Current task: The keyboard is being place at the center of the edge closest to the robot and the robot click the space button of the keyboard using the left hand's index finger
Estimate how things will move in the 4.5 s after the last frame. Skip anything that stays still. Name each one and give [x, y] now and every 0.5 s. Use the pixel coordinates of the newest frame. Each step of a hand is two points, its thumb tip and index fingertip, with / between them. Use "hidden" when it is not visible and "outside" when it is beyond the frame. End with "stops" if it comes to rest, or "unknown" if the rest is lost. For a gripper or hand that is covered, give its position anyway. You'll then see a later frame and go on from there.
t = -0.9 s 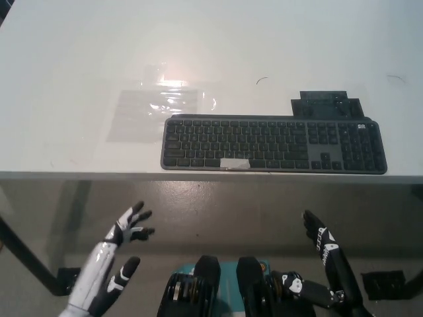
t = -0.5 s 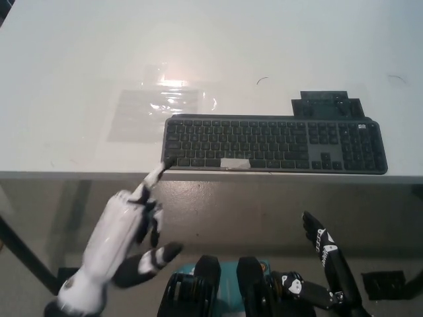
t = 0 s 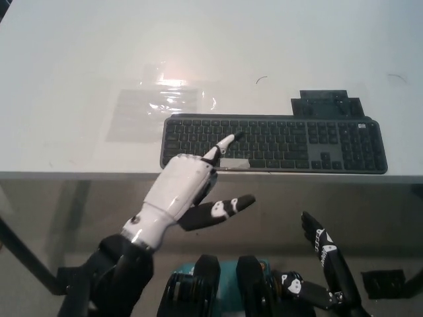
left white and black robot hand: [254, 197]/[242, 133] [265, 196]/[250, 149] [273, 200]/[256, 160] [270, 195]/[252, 158] [268, 197]/[249, 160] [265, 213]/[247, 168] [253, 207]/[241, 119] [187, 289]/[189, 225] [139, 267]/[150, 232] [131, 258]/[146, 225]

